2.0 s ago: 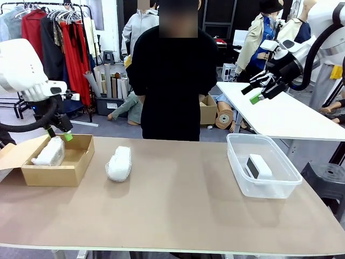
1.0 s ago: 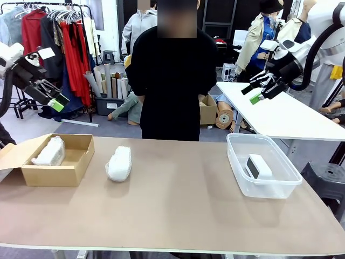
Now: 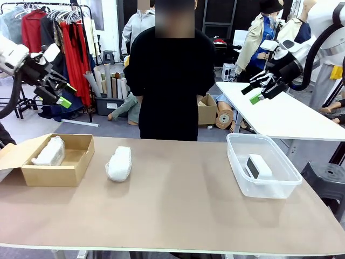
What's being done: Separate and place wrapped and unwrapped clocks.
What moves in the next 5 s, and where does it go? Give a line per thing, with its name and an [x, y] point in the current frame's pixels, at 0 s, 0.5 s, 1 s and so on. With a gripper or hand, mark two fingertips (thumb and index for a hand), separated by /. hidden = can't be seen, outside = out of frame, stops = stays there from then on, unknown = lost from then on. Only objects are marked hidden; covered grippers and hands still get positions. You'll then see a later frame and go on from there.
hand on the left: outside outside outside outside [142, 141]/[136, 146] [140, 131]/[134, 136] [136, 115]/[131, 120] [140, 122]/[131, 130] [141, 127]/[131, 135] [138, 126]/[129, 133] [138, 126]/[130, 132]
robot's left gripper: [69, 105]/[75, 93] [74, 105]/[80, 94] [74, 104]/[81, 93] [74, 105]/[81, 94] [74, 105]/[81, 94] [74, 105]/[81, 94] [74, 105]/[81, 94] [74, 105]/[81, 94] [74, 105]/[81, 94] [74, 105]/[81, 94] [76, 110]/[83, 99]

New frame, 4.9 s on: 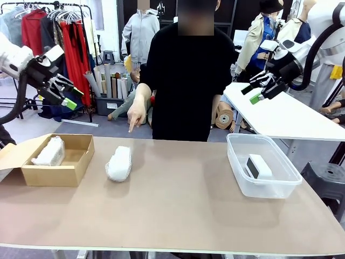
robot's left gripper: [75, 107]/[83, 96] [75, 120]/[80, 107] [74, 134]/[77, 120] [73, 133]/[77, 119] [90, 134]/[88, 120] [91, 134]/[89, 120] [92, 134]/[89, 120] [92, 135]/[89, 120] [109, 139]/[98, 126] [126, 149]/[109, 139] [132, 153]/[113, 145]

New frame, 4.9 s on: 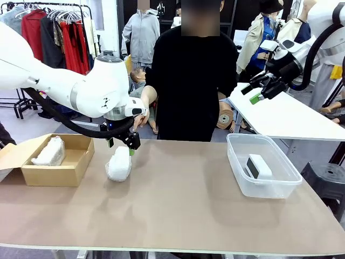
bubble-wrapped white clock: [119, 164] [119, 164] [119, 164] [119, 164] [119, 164] [119, 164] [119, 163] [119, 157] [125, 143] [140, 122] [151, 106]
hand on the left: [141, 126]/[134, 131] [141, 126]/[133, 132] [142, 126]/[134, 132] [143, 126]/[135, 132] [143, 126]/[135, 132] [143, 125]/[135, 131] [144, 123]/[137, 128] [151, 126]/[146, 131] [155, 128]/[151, 132] outside outside
robot's left gripper: [132, 153]/[113, 145] [132, 154]/[113, 145] [129, 148]/[108, 143] [134, 152]/[112, 148] [132, 154]/[111, 150] [131, 161]/[110, 157] [128, 164]/[110, 160] [125, 160]/[113, 157] [133, 143]/[121, 140] [149, 122]/[136, 119] [162, 102]/[149, 98]

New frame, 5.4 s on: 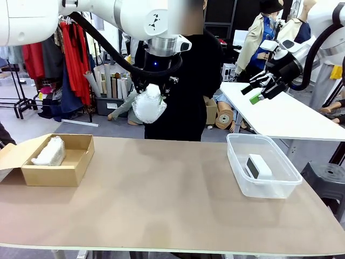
bubble-wrapped white clock: [149, 105] [150, 105] [151, 105] [151, 105] [154, 106] [150, 98] [133, 92] [94, 85] [70, 96] [67, 107] [70, 113]
robot's left gripper: [159, 103]/[146, 99] [161, 103]/[148, 99] [161, 103]/[148, 99] [161, 103]/[148, 99] [163, 104]/[149, 101] [161, 95]/[147, 94] [141, 89]/[127, 88] [104, 84]/[90, 78] [81, 94]/[67, 88] [78, 104]/[63, 101] [80, 109]/[66, 107]

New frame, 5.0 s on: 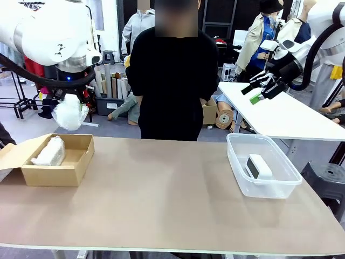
bubble-wrapped white clock: [70, 113] [70, 115] [64, 130] [63, 138] [65, 144] [70, 146] [68, 151] [67, 156] [66, 158] stops
robot's left gripper: [80, 109]/[66, 107] [80, 111]/[65, 108] [73, 126]/[59, 125] [70, 139]/[56, 138] [76, 137]/[63, 136] [79, 142]/[67, 141] [77, 147]/[64, 146] [76, 154]/[63, 152] [75, 158]/[63, 156] [76, 160]/[64, 159] [79, 159]/[62, 158]

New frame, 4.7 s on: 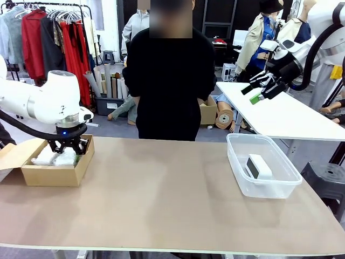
robot's left gripper: [77, 160]/[64, 159] [81, 158]/[60, 156] [83, 147]/[60, 145] [84, 143]/[60, 141] [84, 143]/[61, 142] [87, 148]/[65, 147] [81, 140]/[62, 141] [89, 124]/[80, 124] [89, 123]/[82, 123] [86, 125]/[84, 123] [91, 119]/[97, 112]

